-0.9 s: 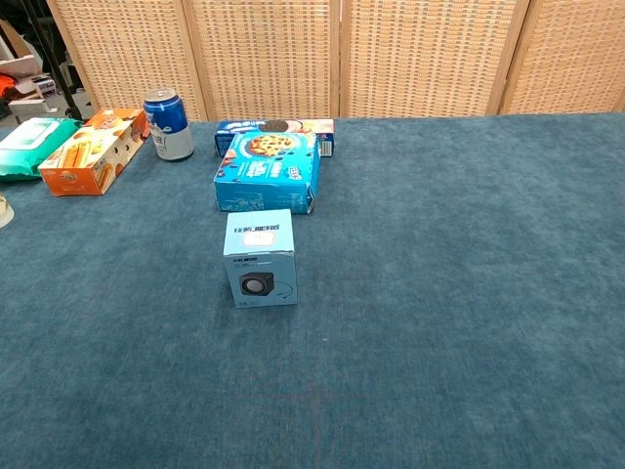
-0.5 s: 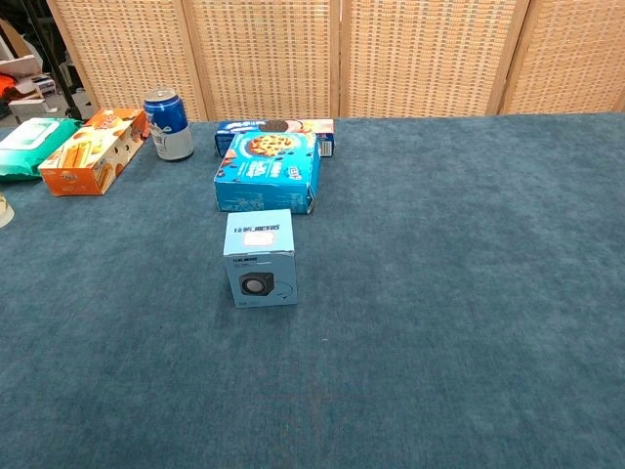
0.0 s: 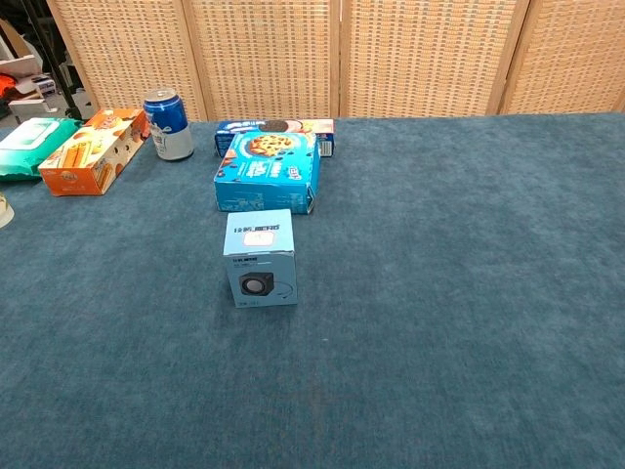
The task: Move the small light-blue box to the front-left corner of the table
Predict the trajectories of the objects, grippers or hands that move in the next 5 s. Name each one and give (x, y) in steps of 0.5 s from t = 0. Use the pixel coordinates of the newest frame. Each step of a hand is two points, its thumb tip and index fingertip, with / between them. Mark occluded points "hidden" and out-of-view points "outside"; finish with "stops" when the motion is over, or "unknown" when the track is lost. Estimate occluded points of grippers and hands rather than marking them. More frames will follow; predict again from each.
small light-blue speaker box: (261, 259) (261, 259) (261, 259) (262, 262) (185, 227) (71, 271) (35, 294) (32, 296) (24, 292) (5, 287) (0, 330)
five-fingered robot hand: outside (136, 238)/(172, 119) (213, 270)/(243, 167) (251, 272)/(271, 205) (170, 237)/(201, 178) (40, 284)/(93, 222) (2, 303)/(56, 227) (0, 299)/(37, 217) (0, 301)/(43, 231) (0, 300)/(28, 233) (0, 338)/(19, 265)

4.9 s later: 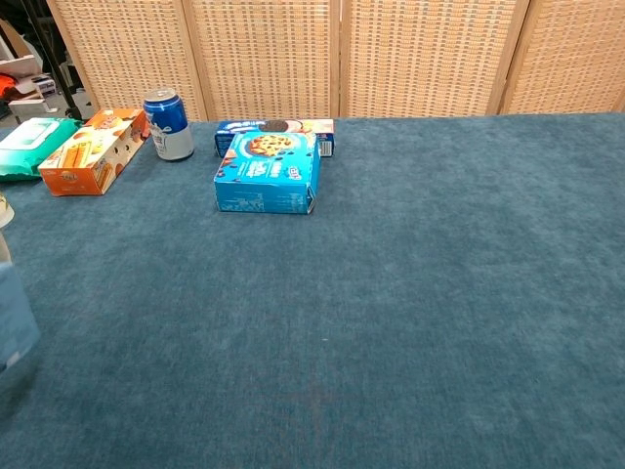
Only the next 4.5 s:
small light-blue speaker box: (0, 324) (0, 352) (7, 330) (11, 317) (12, 304) (3, 272) hidden (0, 304) stops
five-fingered robot hand: (0, 337)/(11, 266) (0, 341)/(52, 262) (0, 300)/(29, 218) (0, 308)/(26, 227) (0, 321)/(28, 250) (0, 293)/(6, 225) outside (0, 293)/(33, 213) outside outside

